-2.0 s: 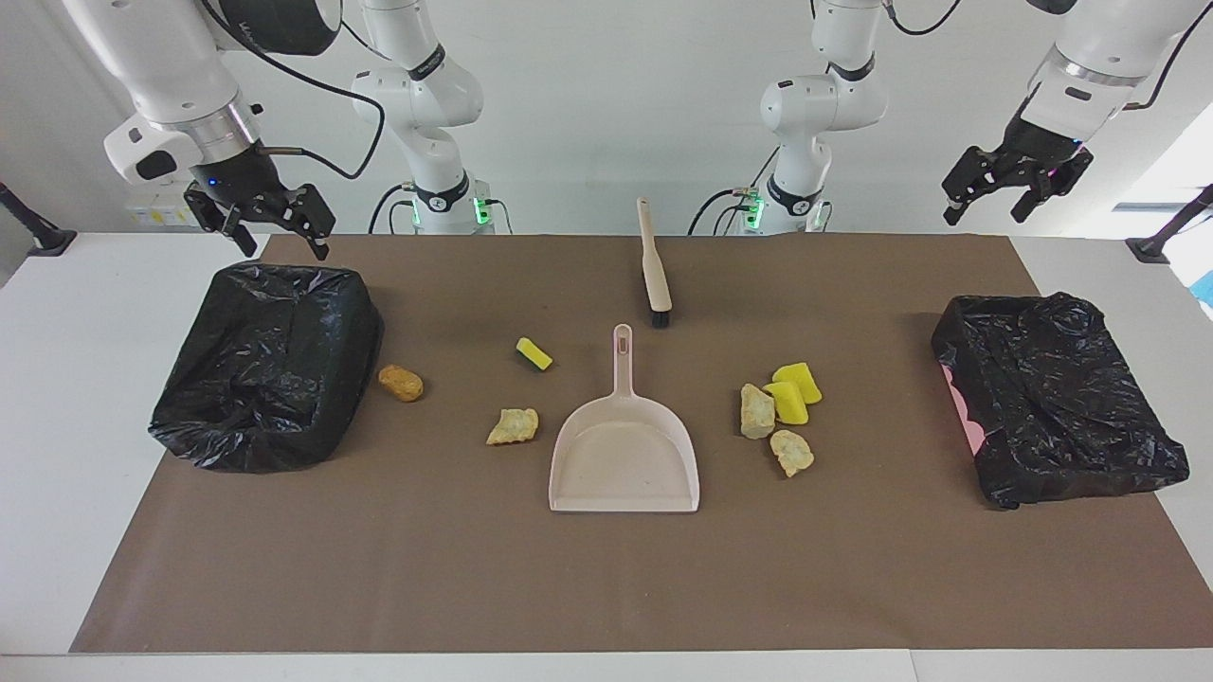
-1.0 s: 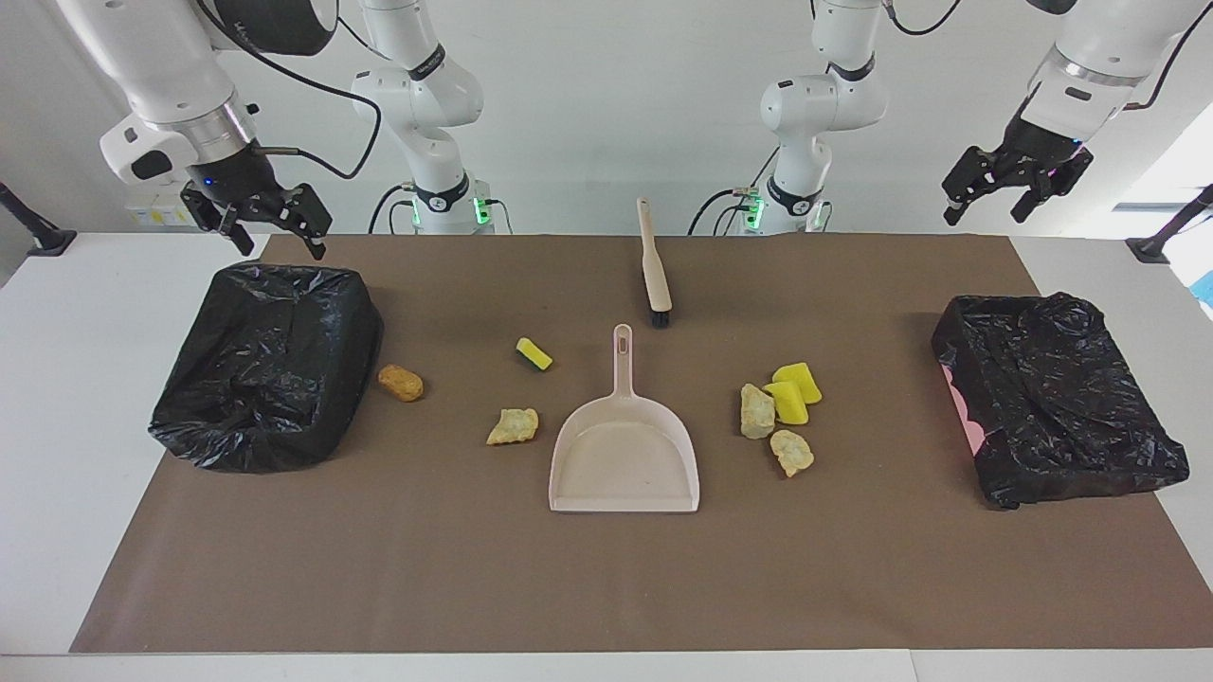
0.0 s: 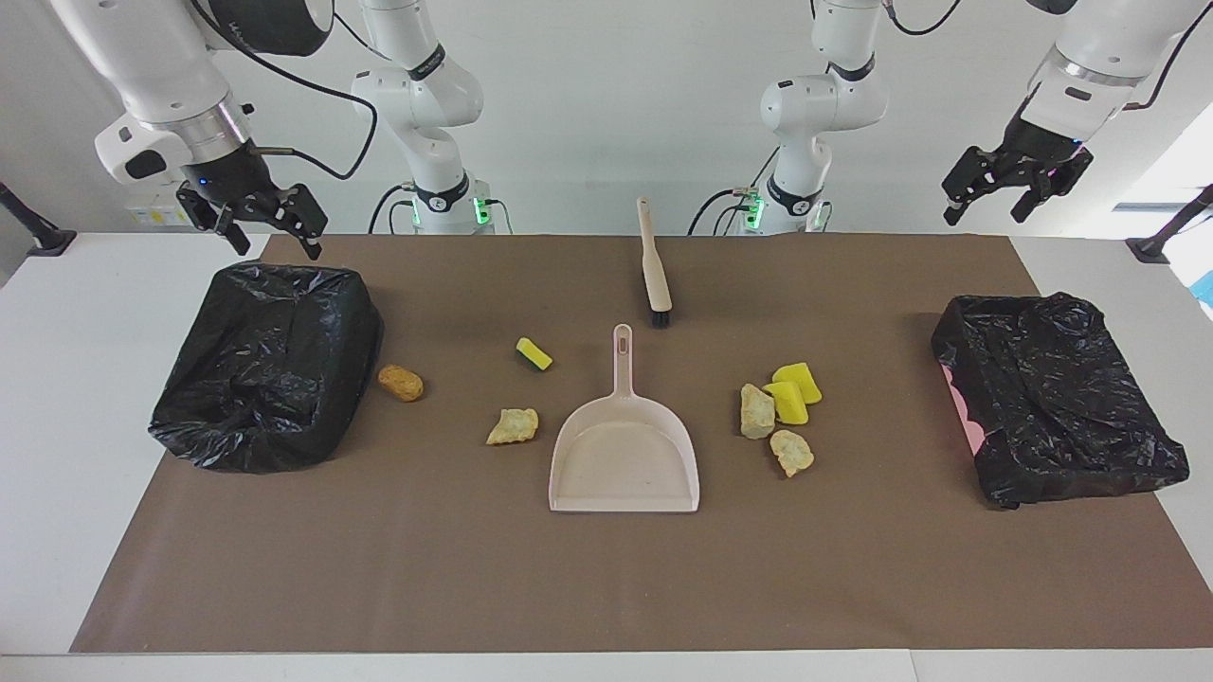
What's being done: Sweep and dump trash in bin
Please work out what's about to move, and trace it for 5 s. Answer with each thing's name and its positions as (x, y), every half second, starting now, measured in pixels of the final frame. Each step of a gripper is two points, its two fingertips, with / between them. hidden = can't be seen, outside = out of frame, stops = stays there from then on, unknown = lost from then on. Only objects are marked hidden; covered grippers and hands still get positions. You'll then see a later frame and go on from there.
robot's right gripper: (248, 250)/(314, 255) (248, 250)/(314, 254) (252, 251)/(318, 255) (288, 270)/(353, 272) (365, 315)/(427, 318) (441, 330)/(501, 335) (504, 330)/(560, 334) (566, 349)/(619, 353) (601, 365)/(635, 368) (612, 367)/(630, 368) (588, 351)/(606, 347)

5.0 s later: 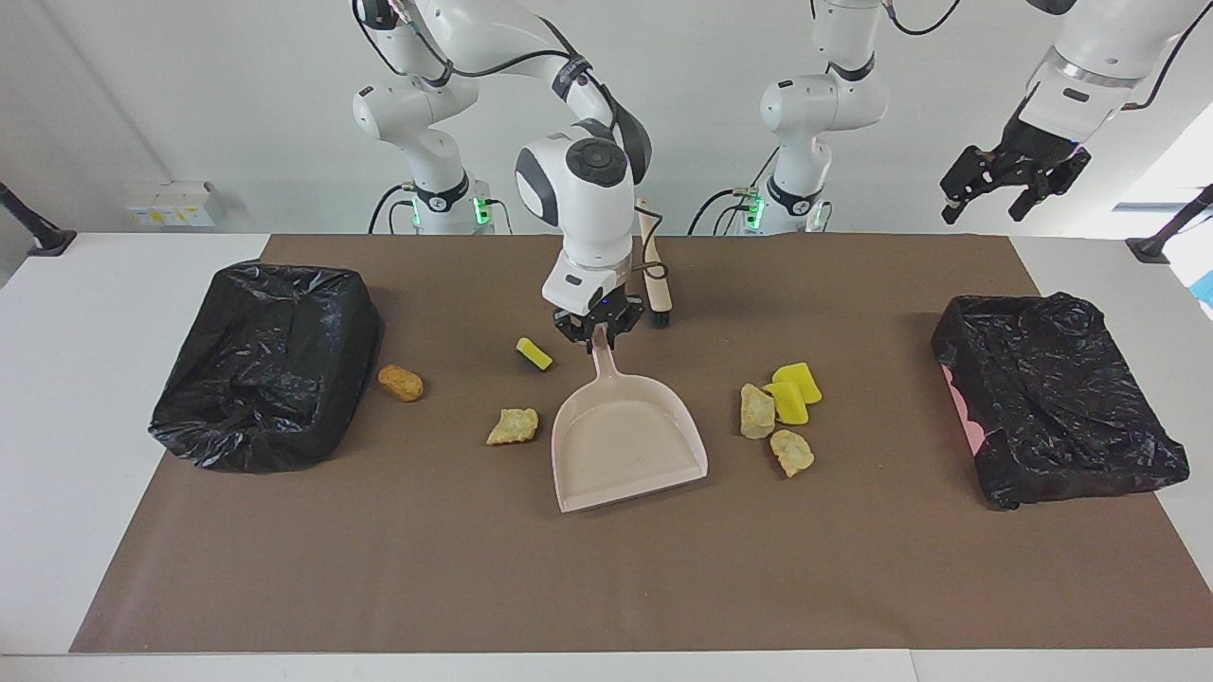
beige dustpan: (624, 430) (620, 419) (612, 409) (593, 407) (584, 405) (582, 405) (582, 405) (582, 404) (584, 404) (586, 402) (602, 391)
beige hand brush with black bristles: (654, 267) (654, 267) (654, 267) (654, 267) (654, 267) (654, 267) (654, 267) (647, 269) (656, 275) (703, 296) (781, 331)
robot's left gripper: (952, 219)/(1014, 216) (943, 219)/(1006, 216) (825, 204)/(884, 203) (726, 215)/(779, 216) (666, 227)/(714, 226) (628, 238)/(670, 239) (622, 229)/(663, 230) (634, 231)/(647, 232) (642, 232)/(654, 232) (680, 250)/(693, 248) (754, 274)/(768, 273)
robot's right gripper: (590, 351)/(608, 347) (553, 369)/(566, 358) (535, 379)/(542, 363) (516, 386)/(520, 370) (508, 388)/(513, 372) (507, 388)/(511, 372) (507, 388)/(511, 371) (508, 387)/(512, 371) (509, 387)/(513, 371) (511, 386)/(515, 370) (529, 380)/(531, 364)

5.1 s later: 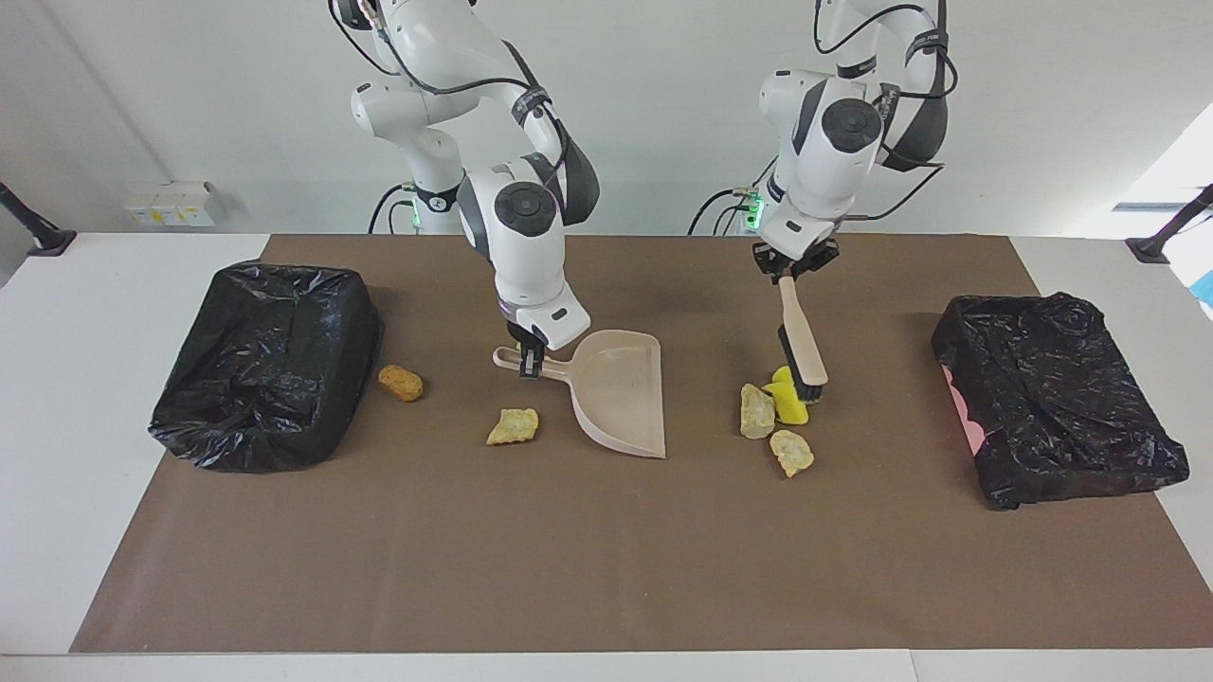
beige hand brush with black bristles: (800, 339) (866, 372) (839, 392) (790, 387) (735, 367) (681, 348) (716, 355) (814, 385) (848, 417) (802, 421) (742, 385)
yellow sponge block: (798, 381) (798, 381) (791, 379) (755, 369) (708, 357) (660, 345) stops
L-shaped yellow sponge piece: (787, 402) (787, 402) (781, 400) (750, 389) (695, 369) (639, 349) stops
pale dumpling-shaped scrap: (756, 411) (756, 411) (753, 411) (735, 409) (690, 400) (645, 391) stops
pale dumpling-shaped scrap: (790, 453) (790, 453) (790, 453) (787, 453) (778, 452) (770, 451) (770, 451) (770, 451) (770, 451) (755, 439) (708, 401)
robot's left gripper: (775, 282)/(789, 281) (842, 313)/(856, 311) (817, 339)/(830, 339) (759, 331)/(773, 331) (700, 309)/(714, 310) (667, 295)/(681, 297) (678, 292)/(692, 293) (789, 323)/(804, 323) (847, 357)/(863, 358) (807, 373)/(822, 376) (754, 334)/(768, 338)

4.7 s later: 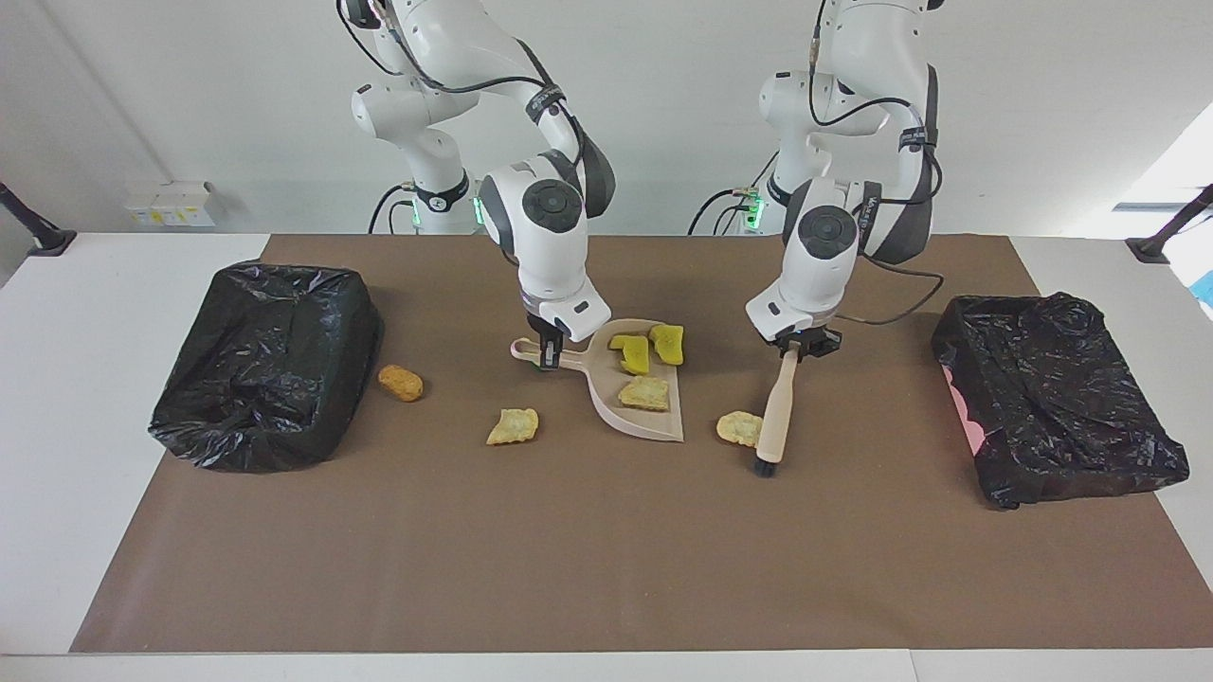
beige dustpan: (622, 377) (622, 377) (622, 377) (621, 377) (606, 380) (591, 382) (524, 375) (445, 366) (362, 354) (259, 329) (209, 317)
beige hand brush with black bristles: (775, 411) (709, 360) (680, 341) (681, 340) (694, 320) (706, 299) (694, 297) (675, 299) (659, 301) stops
yellow sponge block: (667, 343) (664, 339) (650, 343) (648, 347) (636, 351) (624, 355) (561, 348) (486, 338) (405, 326) (304, 303) (261, 294)
L-shaped yellow sponge piece: (631, 352) (631, 352) (620, 351) (617, 352) (604, 354) (590, 356) (526, 348) (450, 338) (369, 325) (267, 298) (221, 289)
pale dumpling-shaped scrap: (644, 394) (644, 394) (641, 398) (640, 402) (626, 405) (611, 409) (541, 403) (458, 395) (371, 384) (267, 357) (222, 347)
pale dumpling-shaped scrap: (741, 428) (675, 375) (648, 372) (644, 375) (631, 379) (618, 382) (553, 376) (475, 367) (391, 356) (287, 331) (247, 323)
robot's left gripper: (786, 358)/(800, 361) (725, 310)/(738, 315) (677, 287)/(690, 290) (669, 288)/(682, 289) (692, 264)/(707, 265) (699, 241)/(713, 240) (660, 246)/(673, 245) (645, 257)/(658, 257) (640, 260)/(652, 260) (636, 266)/(665, 263) (663, 292)/(706, 281)
robot's right gripper: (552, 368)/(553, 353) (552, 368)/(553, 353) (551, 368)/(553, 353) (551, 368)/(553, 353) (544, 369)/(546, 353) (519, 371)/(521, 355) (482, 371)/(485, 354) (389, 365)/(394, 348) (260, 338)/(269, 321) (154, 305)/(165, 288) (96, 287)/(105, 270)

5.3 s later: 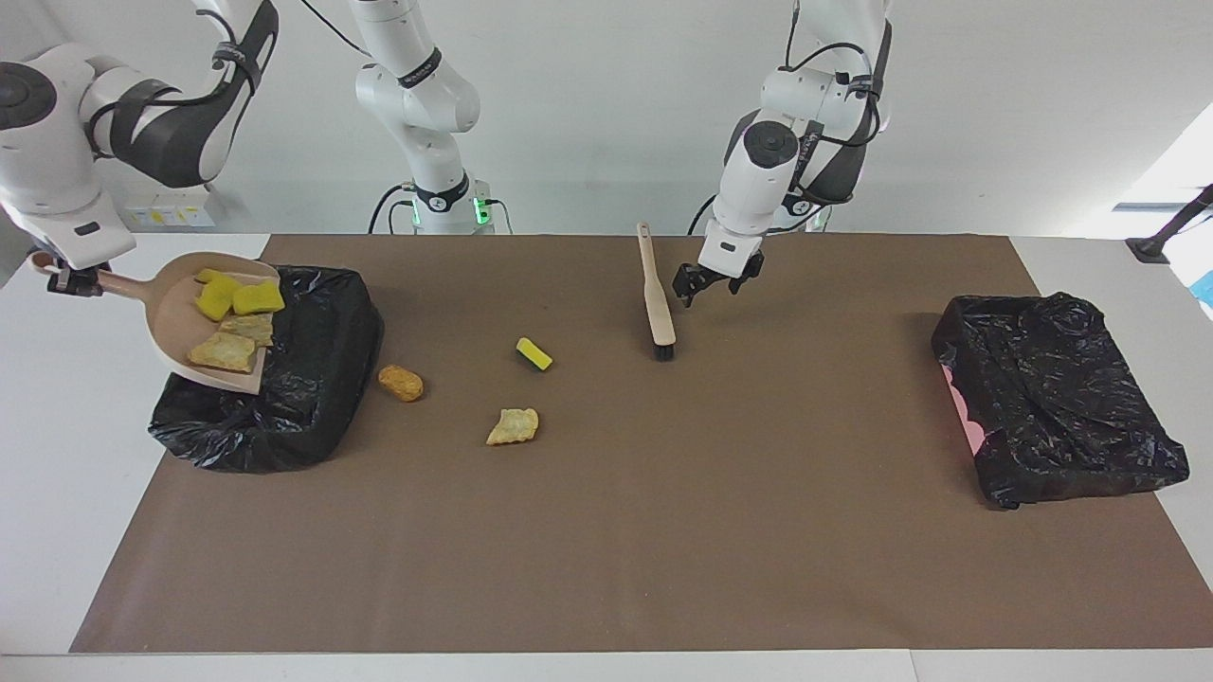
beige dustpan: (199, 318) (171, 297) (175, 298) (154, 281) (217, 306) (314, 349) (403, 388) (485, 428) (558, 447) (619, 454) (643, 450)
yellow sponge block: (258, 297) (269, 317) (261, 318) (258, 321) hidden hidden (258, 322) stops
L-shaped yellow sponge piece: (216, 294) (220, 291) (232, 297) (247, 308) hidden hidden (250, 311) stops
pale dumpling-shaped scrap: (224, 352) (246, 355) (258, 355) (238, 362) stops
pale dumpling-shaped scrap: (248, 328) (292, 311) (296, 311) (294, 313) hidden hidden (294, 313) stops
robot's left gripper: (689, 306)/(732, 293) (755, 313)/(800, 303) (822, 314)/(871, 310) (880, 280)/(935, 278) (913, 248)/(975, 247) (922, 217)/(986, 217) stops
robot's right gripper: (93, 291)/(100, 272) (60, 258)/(69, 239) (65, 257)/(74, 238) (50, 229)/(60, 210) (115, 253)/(127, 236) (221, 286)/(238, 272) (335, 311)/(354, 301) (451, 343)/(471, 337) (530, 366)/(550, 363) (606, 369)/(625, 368) (628, 370)/(646, 369)

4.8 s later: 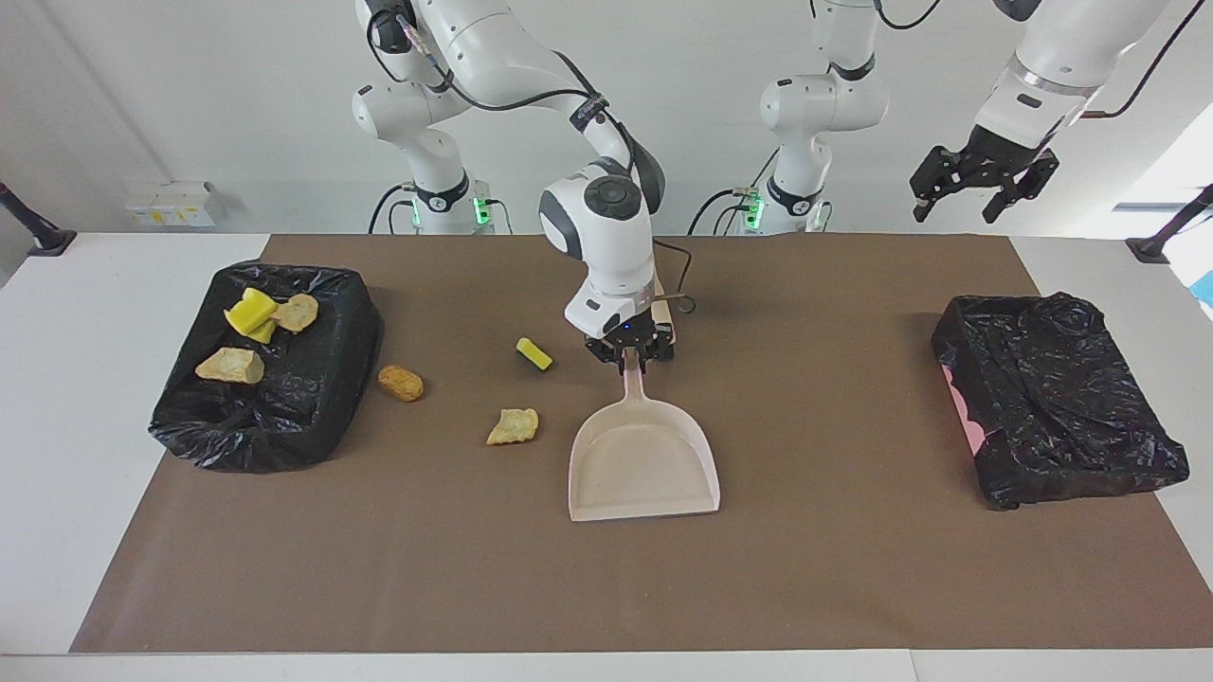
beige hand brush with black bristles: (656, 297) (656, 297) (656, 297) (656, 297) (656, 297) (656, 297) (656, 297) (656, 297) (656, 297) (613, 297) (546, 311)
robot's left gripper: (922, 218)/(987, 218) (922, 218)/(987, 218) (923, 218)/(987, 218) (923, 218)/(987, 218) (923, 218)/(987, 218) (922, 217)/(986, 217) (915, 228)/(981, 229) (855, 294)/(918, 297) (804, 339)/(864, 340) (768, 355)/(826, 357) (749, 358)/(808, 360)
robot's right gripper: (623, 372)/(641, 370) (620, 368)/(654, 367) (610, 358)/(662, 356) (592, 319)/(646, 317) (619, 276)/(670, 271) (625, 258)/(668, 253) (631, 256)/(658, 253) (637, 254)/(661, 251) (642, 253)/(654, 252) (620, 244)/(633, 245) (554, 254)/(568, 257)

